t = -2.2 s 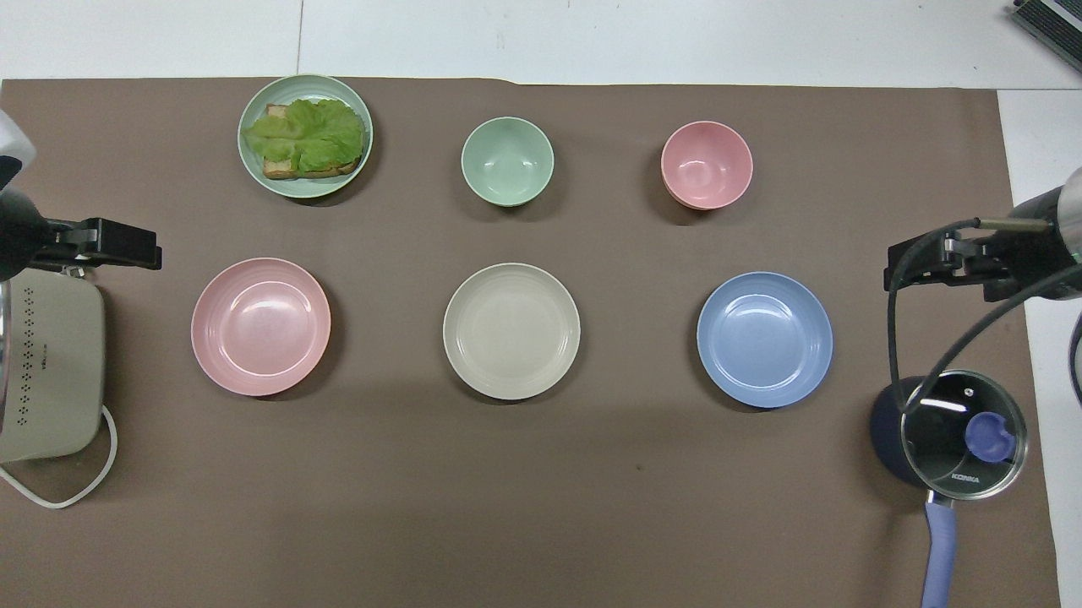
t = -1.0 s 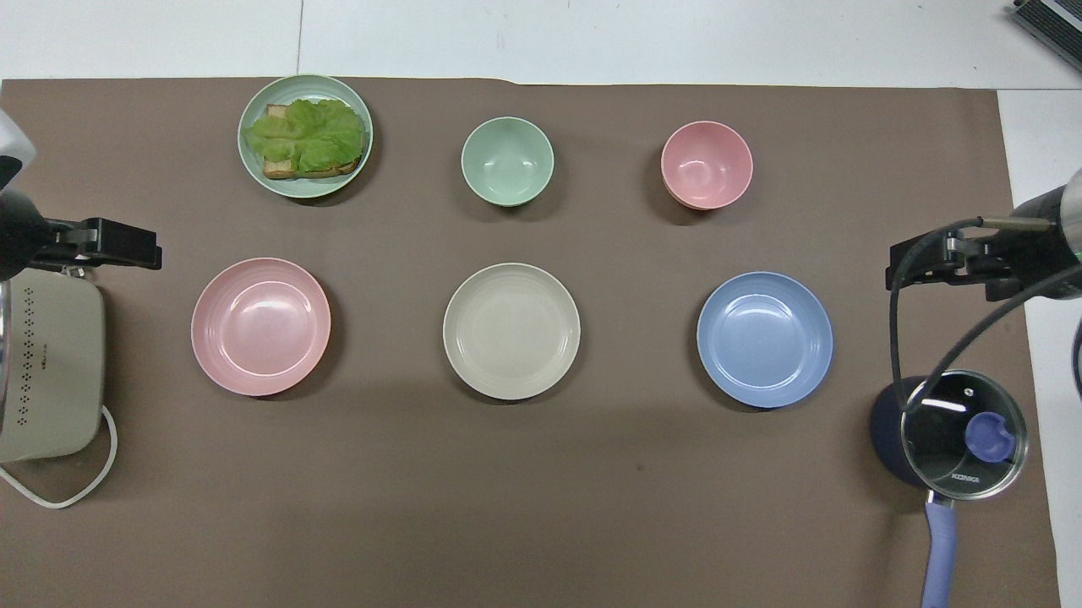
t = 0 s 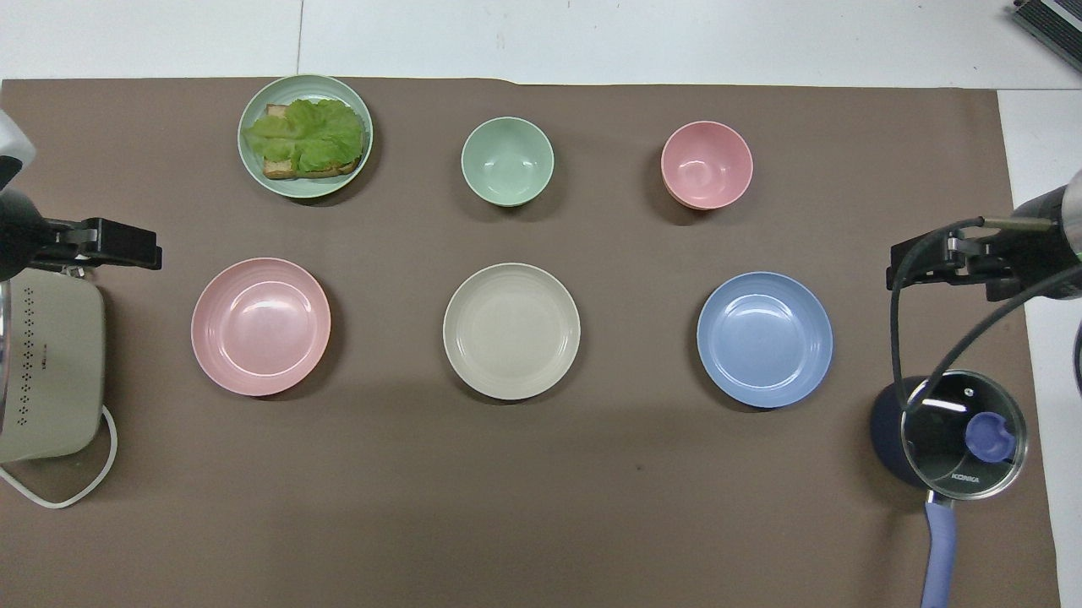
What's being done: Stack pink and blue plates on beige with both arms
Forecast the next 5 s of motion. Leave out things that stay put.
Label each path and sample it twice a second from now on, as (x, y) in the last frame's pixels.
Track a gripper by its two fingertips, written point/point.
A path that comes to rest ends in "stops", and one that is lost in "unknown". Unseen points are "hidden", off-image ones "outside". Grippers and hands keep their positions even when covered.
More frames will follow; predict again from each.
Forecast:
robot's left gripper: (152, 257)/(58, 260) (152, 257)/(58, 260) (152, 257)/(58, 260) (152, 257)/(58, 260) (142, 256)/(48, 261) (125, 256)/(30, 263) (116, 281)/(32, 296) (214, 321)/(152, 333) (227, 332)/(167, 346) (221, 341)/(191, 351) (199, 349)/(195, 350)

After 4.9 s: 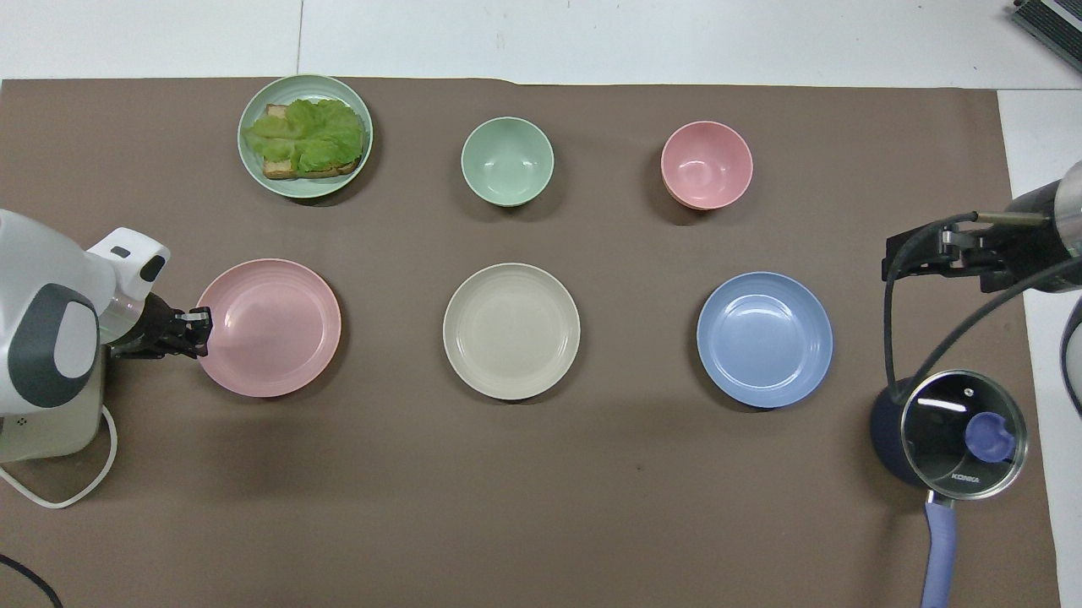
pink plate: (269, 328) (301, 307) (461, 329) (507, 333) stops
blue plate: (764, 339) (764, 339) (764, 339) (764, 339) (764, 339) (764, 339) (763, 339) (722, 322) (636, 290) (531, 309) (518, 310)
robot's left gripper: (202, 347)/(198, 349) (215, 329)/(212, 331) (416, 350)/(412, 351) (452, 347)/(428, 355) (352, 301)/(292, 320) (192, 245)/(116, 254) (116, 227)/(26, 235) (107, 227)/(16, 236) stops
robot's right gripper: (981, 283)/(888, 273) (982, 280)/(889, 270) (970, 274)/(886, 269) (902, 296)/(834, 290) (862, 306)/(805, 301) (856, 332)/(809, 331) (832, 341)/(812, 340) (828, 323)/(826, 323) (706, 299)/(703, 298) (605, 323)/(602, 323) (590, 327)/(588, 326)

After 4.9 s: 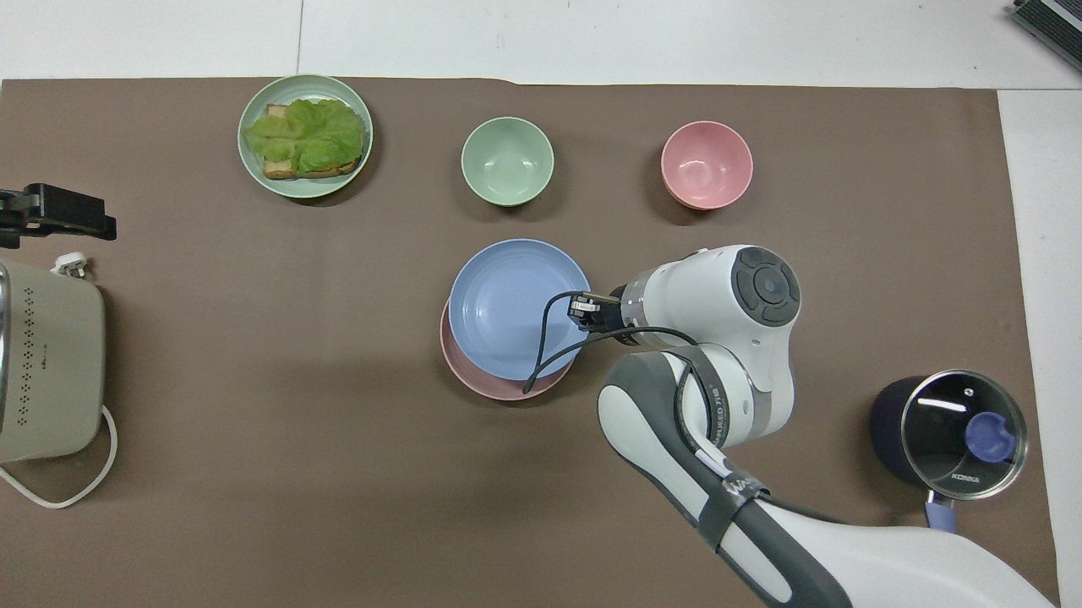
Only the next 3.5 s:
robot's right gripper: (591, 327)/(588, 326) (584, 334)/(578, 333) (611, 333)/(560, 318) (737, 308)/(675, 290) (891, 303)/(817, 283) (999, 308)/(904, 289) (993, 291)/(899, 273) (988, 289)/(894, 272)

